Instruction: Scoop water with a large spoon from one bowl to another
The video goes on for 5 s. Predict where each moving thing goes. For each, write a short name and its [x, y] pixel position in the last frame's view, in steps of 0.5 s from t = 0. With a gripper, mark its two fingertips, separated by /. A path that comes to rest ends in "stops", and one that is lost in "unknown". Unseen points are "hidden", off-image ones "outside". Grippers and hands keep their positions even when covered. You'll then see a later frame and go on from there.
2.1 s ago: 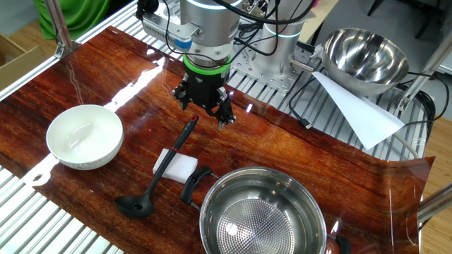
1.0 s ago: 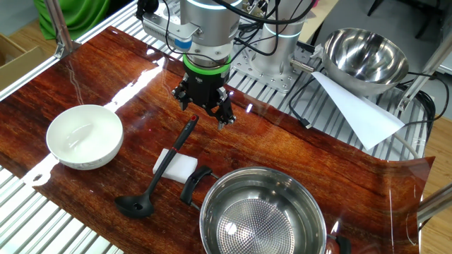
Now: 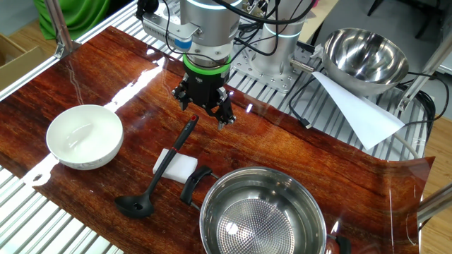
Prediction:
black two-finger gripper: [183, 109]/[220, 128] [187, 113]/[215, 127] [192, 118]/[209, 126] [198, 123]/[202, 125] [197, 124]/[200, 126] [191, 124]/[198, 127] [183, 122]/[203, 130] [174, 122]/[207, 135] [172, 125]/[204, 138] [170, 130]/[200, 142] [167, 133]/[196, 144]

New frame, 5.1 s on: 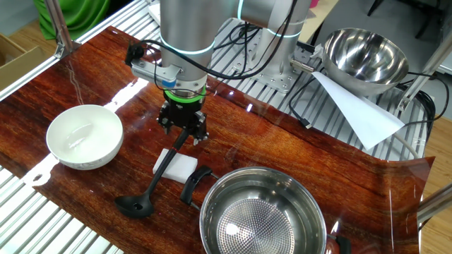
black two-finger gripper: [167, 133]/[195, 144] [169, 135]/[192, 145] [169, 137]/[191, 146] [169, 138]/[191, 147] [168, 139]/[191, 147] [168, 140]/[190, 148] [170, 141]/[187, 148] [173, 144]/[184, 148] [173, 144]/[183, 148] [173, 143]/[183, 146] [173, 140]/[184, 144]

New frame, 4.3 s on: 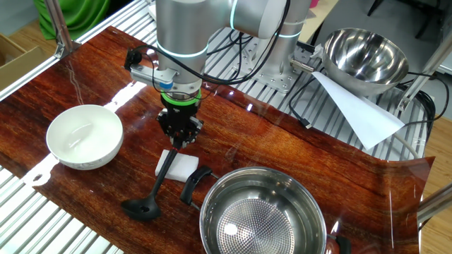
black ladle: [158, 181] [158, 180] [158, 179] [161, 175] [169, 171] [182, 167] [195, 163] [212, 158] [229, 153] stops
black two-finger gripper: [173, 144]/[183, 147] [173, 141]/[184, 145] [174, 139]/[184, 142] [177, 132]/[188, 136] [185, 126]/[196, 130] [197, 120]/[209, 123] [211, 116]/[222, 120] [229, 112]/[240, 116] [246, 109]/[258, 113] stops

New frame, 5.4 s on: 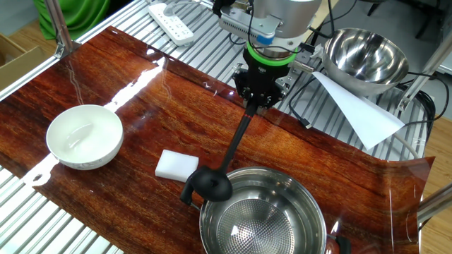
black ladle: [228, 155] [230, 155] [233, 156] [237, 158] [237, 159] [236, 159] [236, 159] [237, 159] [237, 158] [238, 158] [243, 161]

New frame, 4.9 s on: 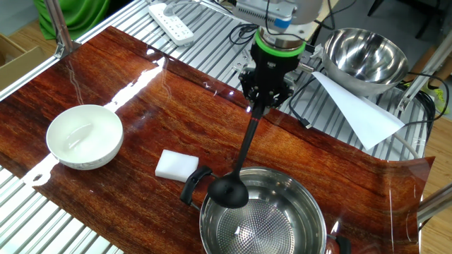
black ladle: [242, 161] [249, 164] [256, 165] [262, 166] [266, 167] [267, 170] [268, 172] stops
black two-finger gripper: [252, 113]/[264, 116] [261, 118]/[273, 122] [268, 121]/[280, 125] [275, 123]/[287, 128] [279, 125]/[291, 130] [285, 129]/[296, 135] [289, 132]/[300, 138] [291, 132]/[301, 139] [291, 133]/[301, 140] [292, 136]/[301, 143] [292, 138]/[301, 146]

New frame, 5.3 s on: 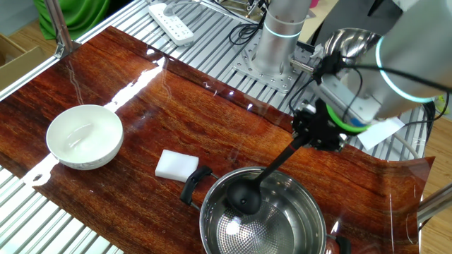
black ladle: [268, 176] [265, 181] [262, 185] [260, 187] [259, 190] [258, 194] [261, 195] [267, 189] [271, 183] [272, 180] [274, 176]
black two-finger gripper: [292, 140]/[302, 147] [291, 146]/[299, 154] [289, 151]/[297, 160] [288, 154]/[296, 162] [287, 156]/[295, 165] [286, 159]/[295, 166] [286, 158]/[296, 165] [289, 152]/[300, 158] [291, 147]/[302, 153] [292, 145]/[303, 150] [292, 142]/[304, 147]

